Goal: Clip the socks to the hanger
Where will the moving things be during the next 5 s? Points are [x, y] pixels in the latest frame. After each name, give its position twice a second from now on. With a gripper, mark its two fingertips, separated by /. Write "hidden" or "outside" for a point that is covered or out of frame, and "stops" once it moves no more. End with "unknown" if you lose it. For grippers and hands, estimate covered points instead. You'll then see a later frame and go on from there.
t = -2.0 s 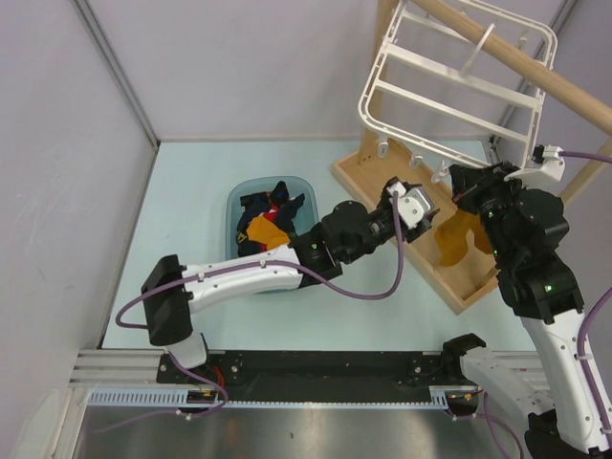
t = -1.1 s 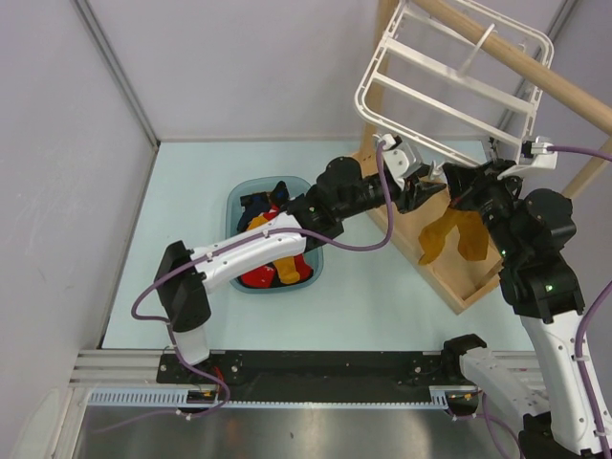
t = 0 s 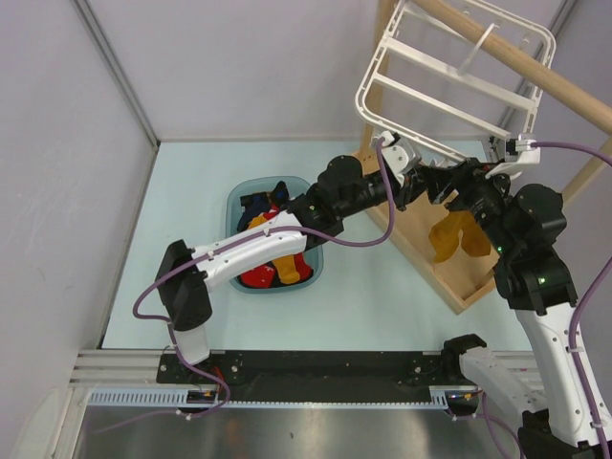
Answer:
small yellow sock: [285, 265] [285, 265] [285, 265] [285, 265] [285, 265] [285, 265] [285, 265] [285, 265] [285, 265] [285, 263] [287, 242]
robot's left gripper: [437, 173]/[440, 178] [439, 175]/[443, 180] [433, 176]/[440, 186] [373, 186]/[401, 210] [268, 224]/[301, 225] [270, 248]/[287, 249] [275, 250]/[282, 250] [277, 246]/[278, 246] [274, 247]/[281, 247] [279, 243]/[279, 243] [278, 221]/[278, 221]
robot's right gripper: [424, 166]/[446, 166] [429, 163]/[445, 165] [440, 162]/[441, 163] [448, 160]/[451, 161] [449, 161]/[453, 161] [450, 162]/[453, 163] [451, 162]/[455, 163] stops

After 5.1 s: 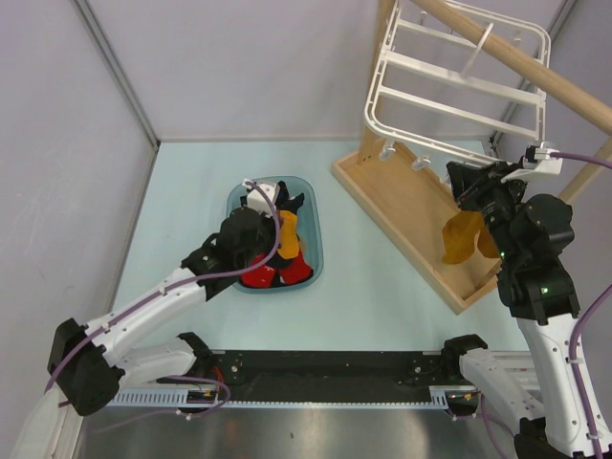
small yellow sock: [288, 235] [333, 216] [388, 201] [405, 199] [412, 195] [413, 194] [413, 194] [409, 202] [429, 190] [440, 199] [439, 198]
robot's left gripper: [281, 219]/[281, 219] [333, 202]/[333, 202] [394, 183]/[394, 183] [409, 187]/[409, 187] [417, 182]/[417, 182] [420, 181]/[420, 181] [422, 179]/[422, 179] [423, 180]/[423, 181] [401, 180]/[416, 203] [394, 148]/[416, 171] [403, 148]/[425, 170]
robot's right gripper: [454, 164]/[458, 164] [447, 163]/[450, 163] [439, 163]/[443, 162] [434, 162]/[438, 161] [433, 162]/[437, 162] [433, 162]/[436, 161] [432, 163]/[435, 162] [422, 169]/[439, 163] [430, 170]/[453, 165] [433, 171]/[459, 166] [434, 171]/[461, 166]

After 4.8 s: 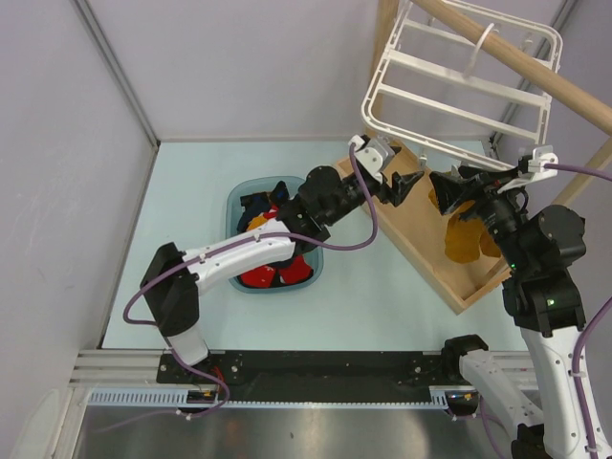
small yellow sock: [444, 196] [432, 200] [431, 199] [430, 195] [444, 200] [449, 206] [454, 204] [458, 206] stops
robot's left gripper: [401, 149]/[423, 171] [404, 143]/[428, 165] [404, 145]/[418, 154] [413, 151]/[418, 155] [422, 169]/[426, 174] [429, 173]/[433, 178] [436, 178]/[439, 183] [434, 179]/[438, 185] [404, 194]/[424, 225] [295, 213]/[324, 222] [246, 234]/[262, 229]
robot's right gripper: [434, 171]/[461, 166] [433, 171]/[460, 166] [435, 173]/[463, 167] [433, 176]/[460, 168] [426, 179]/[450, 170] [422, 170]/[444, 167] [424, 165]/[442, 164] stops

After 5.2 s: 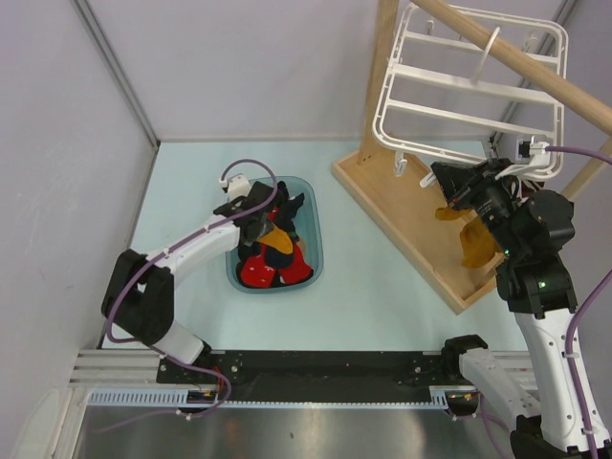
small yellow sock: [269, 233] [272, 236] [267, 231] [271, 210] [318, 210] [375, 213] [398, 199] [404, 192] [409, 189] [417, 189] [423, 190]
robot's left gripper: [251, 231]/[260, 226] [258, 233]/[265, 228] [258, 219]/[258, 219] [257, 191]/[257, 191] [329, 211]/[329, 211] [388, 206]/[388, 206] [406, 197]/[406, 197] [410, 189]/[410, 189] [416, 186]/[416, 186] [418, 184]/[419, 187] [385, 176]/[405, 213]
robot's right gripper: [437, 163]/[438, 163] [437, 164]/[438, 164] [437, 164]/[439, 164] [437, 164]/[439, 163] [437, 163]/[438, 163] [436, 163]/[438, 163] [436, 163]/[437, 163] [436, 163]/[437, 163] [434, 163]/[435, 163] [420, 168]/[443, 166] [441, 181]/[477, 176]

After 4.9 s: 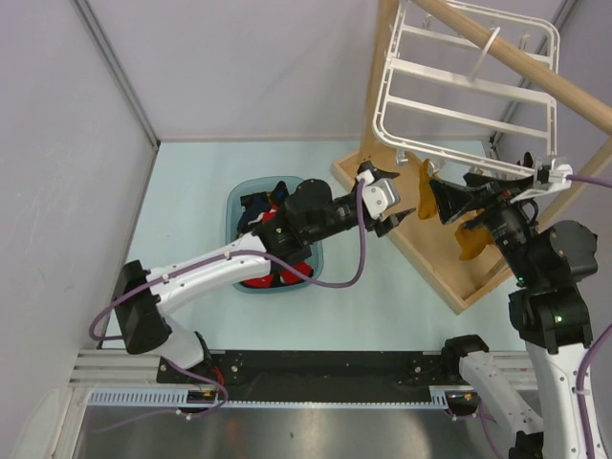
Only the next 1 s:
small yellow sock: [469, 206] [460, 206] [450, 206]
small yellow sock: [427, 190] [419, 192] [415, 193]
robot's left gripper: [400, 176]/[415, 208] [295, 174]/[332, 196] [196, 211]/[235, 213]
robot's right gripper: [435, 177]/[467, 173] [482, 206]/[525, 208] [505, 245]/[552, 253]

